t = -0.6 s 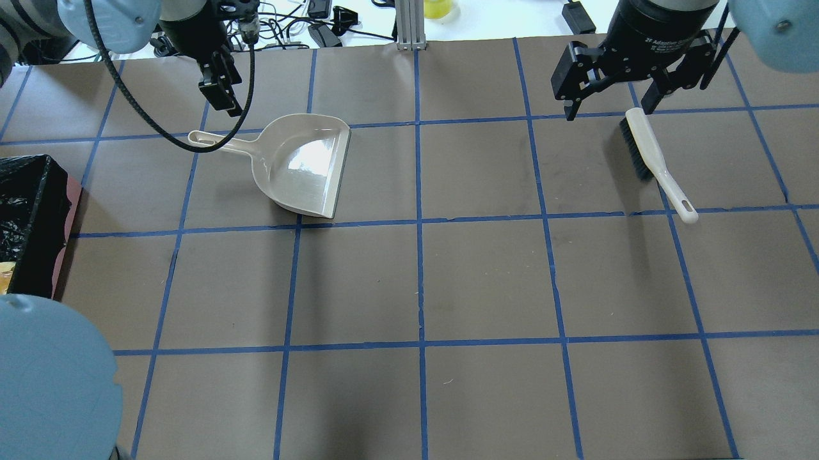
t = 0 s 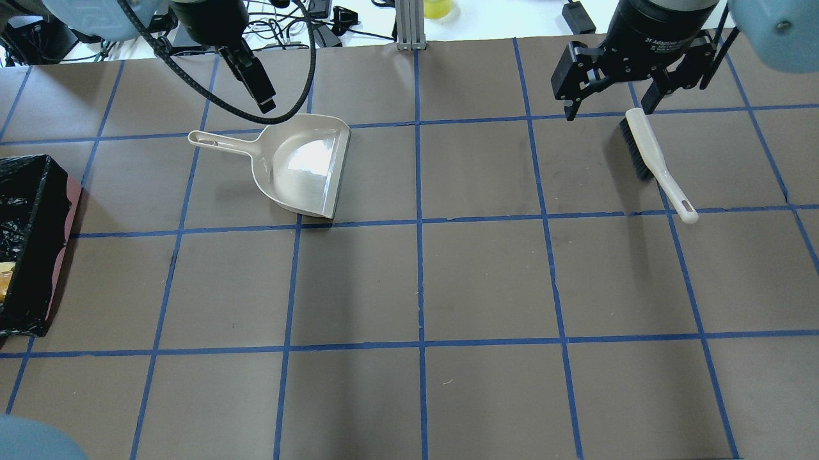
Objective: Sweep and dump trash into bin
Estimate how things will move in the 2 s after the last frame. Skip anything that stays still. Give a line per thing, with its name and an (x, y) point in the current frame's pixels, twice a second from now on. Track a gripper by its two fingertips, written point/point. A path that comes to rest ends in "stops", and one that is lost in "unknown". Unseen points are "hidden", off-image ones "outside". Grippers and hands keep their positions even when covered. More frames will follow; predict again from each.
robot's left gripper: (241, 78)/(268, 110) (197, 95)/(245, 120) (181, 135)/(239, 150) (180, 146)/(240, 158) (180, 148)/(241, 161)

